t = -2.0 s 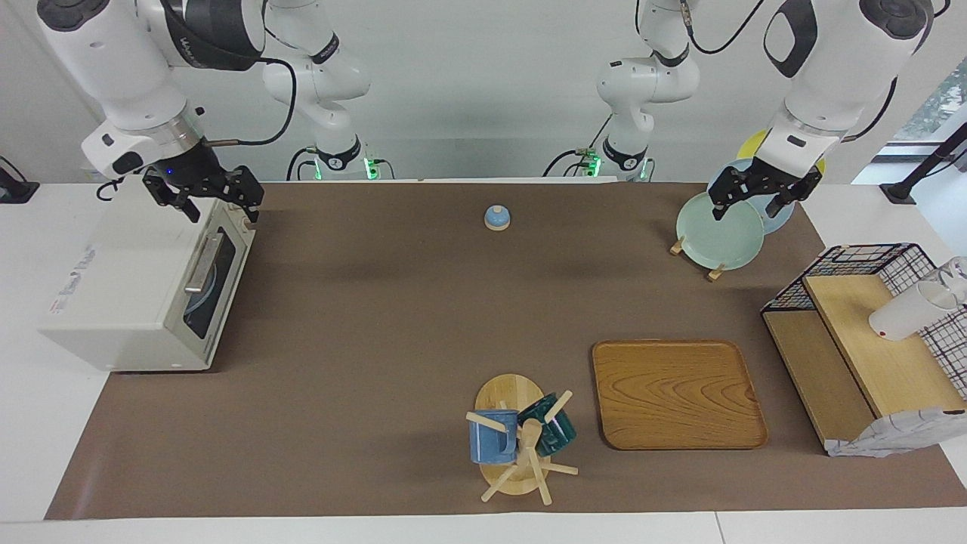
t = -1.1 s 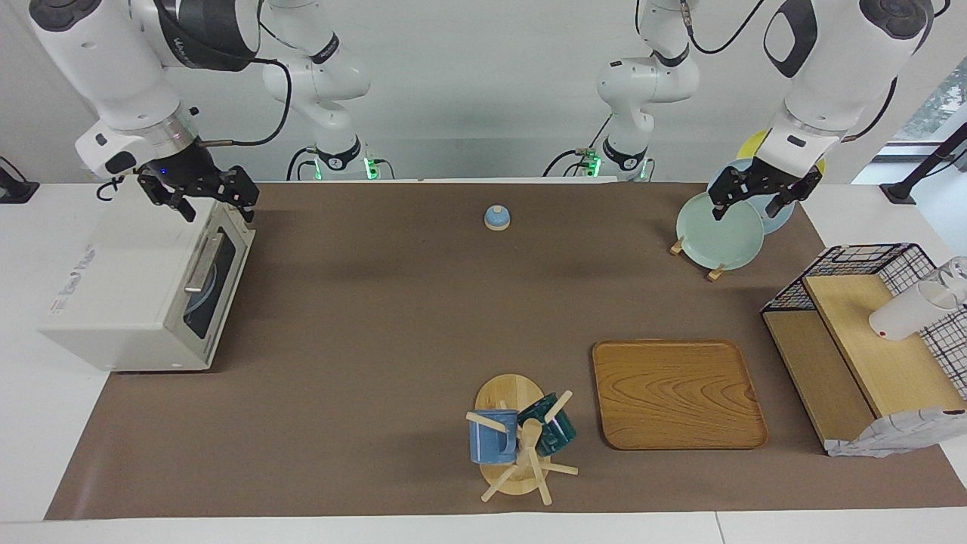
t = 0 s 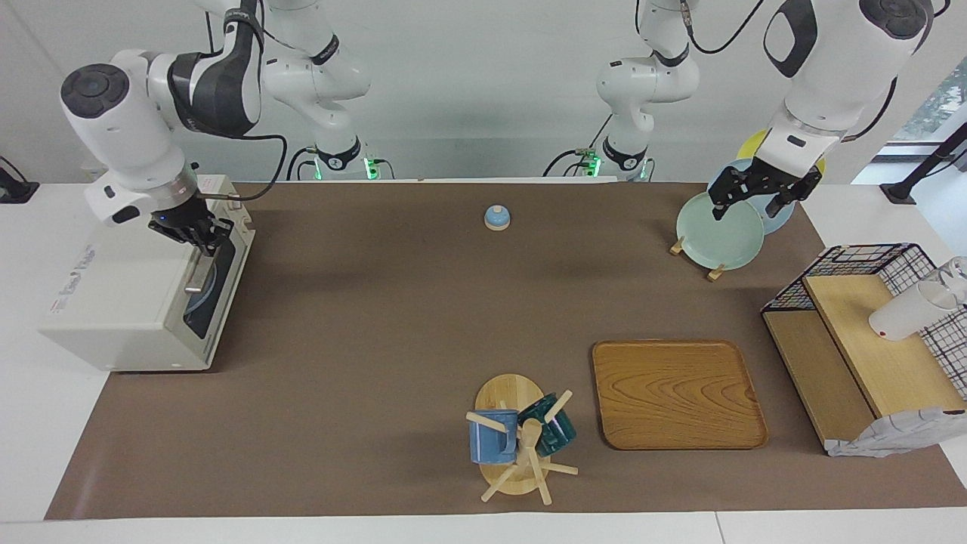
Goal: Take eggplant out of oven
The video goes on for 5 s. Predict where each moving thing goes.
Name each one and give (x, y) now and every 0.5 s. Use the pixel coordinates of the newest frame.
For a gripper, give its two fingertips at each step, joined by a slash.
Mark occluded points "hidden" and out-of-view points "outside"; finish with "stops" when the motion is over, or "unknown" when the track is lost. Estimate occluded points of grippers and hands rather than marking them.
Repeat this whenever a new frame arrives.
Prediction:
oven door with glass window: (215, 289) (215, 289) (221, 289) (251, 291) (258, 298) (263, 305) stops
light blue plate: (199, 292) (199, 292) (199, 292) (199, 292) (205, 289) (212, 290) (216, 290) (216, 290) (216, 290) (213, 293) (233, 295)
dark purple eggplant: hidden hidden hidden hidden (187, 283) (194, 285) (195, 286) (195, 286) (195, 286) (195, 289) (220, 294)
robot's right gripper: (208, 253)/(209, 253) (207, 262)/(207, 262) (230, 268)/(230, 268) (281, 300)/(282, 300) (297, 312)/(297, 312) (308, 321)/(309, 321) (310, 305)/(321, 307) (266, 286)/(291, 291) (242, 289)/(265, 291) (248, 291)/(260, 292) (288, 285)/(289, 285)

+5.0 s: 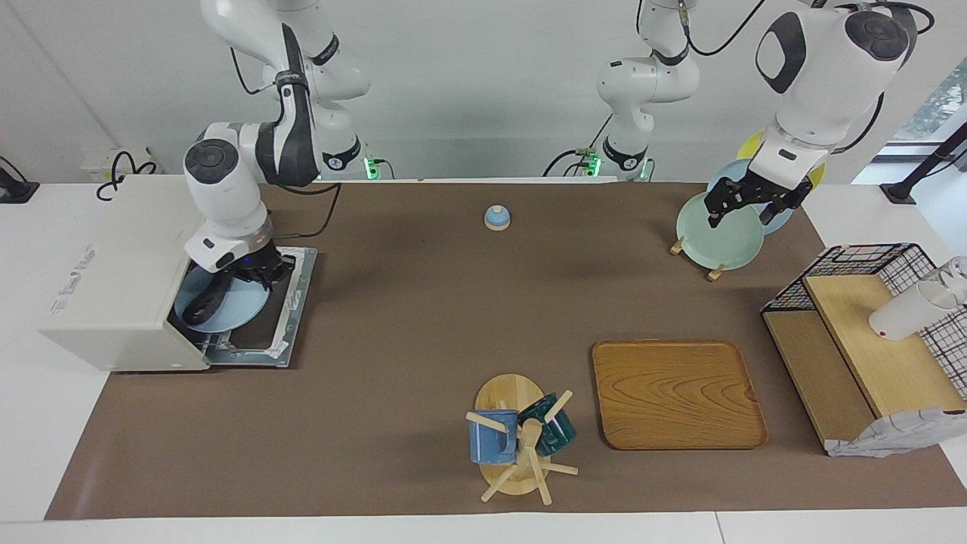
light blue plate: (224, 296) (328, 285) (450, 281) (502, 282) (506, 289) stops
dark purple eggplant: (210, 295) (313, 282) (435, 278) (488, 278) (493, 283) (494, 284) stops
robot's left gripper: (716, 224)/(764, 220) (724, 225)/(769, 221) (723, 228)/(766, 224) (730, 229)/(770, 225) (730, 230)/(769, 225) (716, 238)/(756, 233) (602, 233)/(649, 240) (519, 245)/(559, 262) (491, 280)/(527, 297) (483, 288)/(518, 305) (493, 294)/(514, 304)
robot's right gripper: (281, 286)/(282, 286) (380, 279)/(381, 279) (503, 283)/(504, 283) (539, 284)/(540, 284) (528, 296)/(546, 298) (440, 300)/(453, 302) (348, 306)/(352, 306) (323, 312)/(327, 312) (314, 310)/(319, 311) (308, 310)/(311, 311) (306, 310)/(309, 311)

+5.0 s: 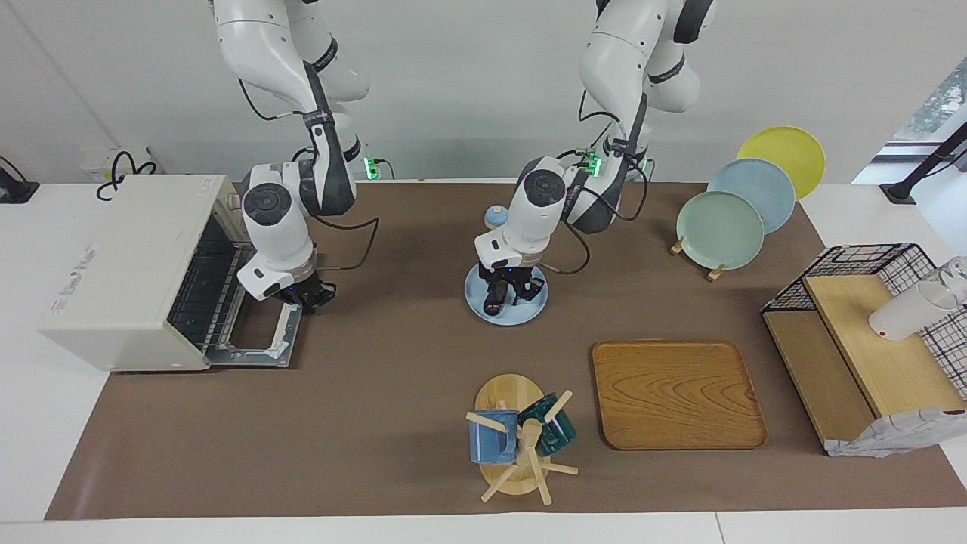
oven door with glass window: (263, 305) (257, 299) (242, 291) (225, 288) (218, 289) stops
dark purple eggplant: (497, 289) (520, 291) (575, 300) (651, 334) (683, 369) (685, 382) stops
robot's left gripper: (491, 293)/(514, 304) (501, 296)/(515, 302) (559, 299)/(576, 304) (660, 337)/(677, 338) (684, 385)/(701, 385) (681, 389)/(697, 388) (687, 381)/(730, 379) (722, 311)/(769, 308) (715, 230)/(762, 228) (709, 221)/(756, 219) (706, 216)/(756, 213)
robot's right gripper: (306, 310)/(310, 311) (300, 307)/(305, 307) (270, 287)/(275, 287) (228, 273)/(235, 273) (216, 268)/(225, 268) (209, 260)/(217, 260) (208, 250)/(210, 250) (213, 232)/(225, 232) (194, 229)/(245, 227) (172, 218)/(226, 218) (186, 188)/(242, 192)

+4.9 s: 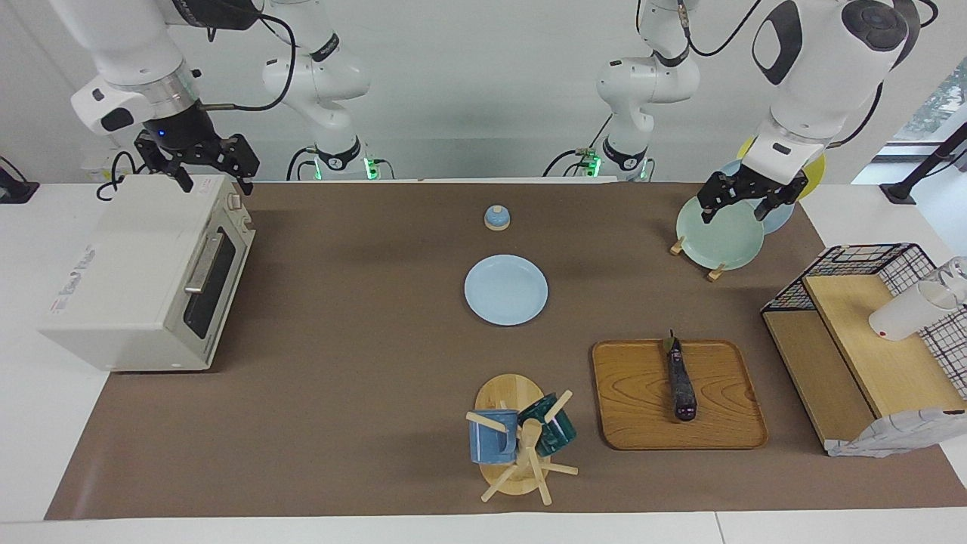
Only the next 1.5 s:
robot's right gripper: (189, 188)/(245, 191) (180, 188)/(235, 193) (169, 186)/(224, 190) (168, 189)/(224, 193)

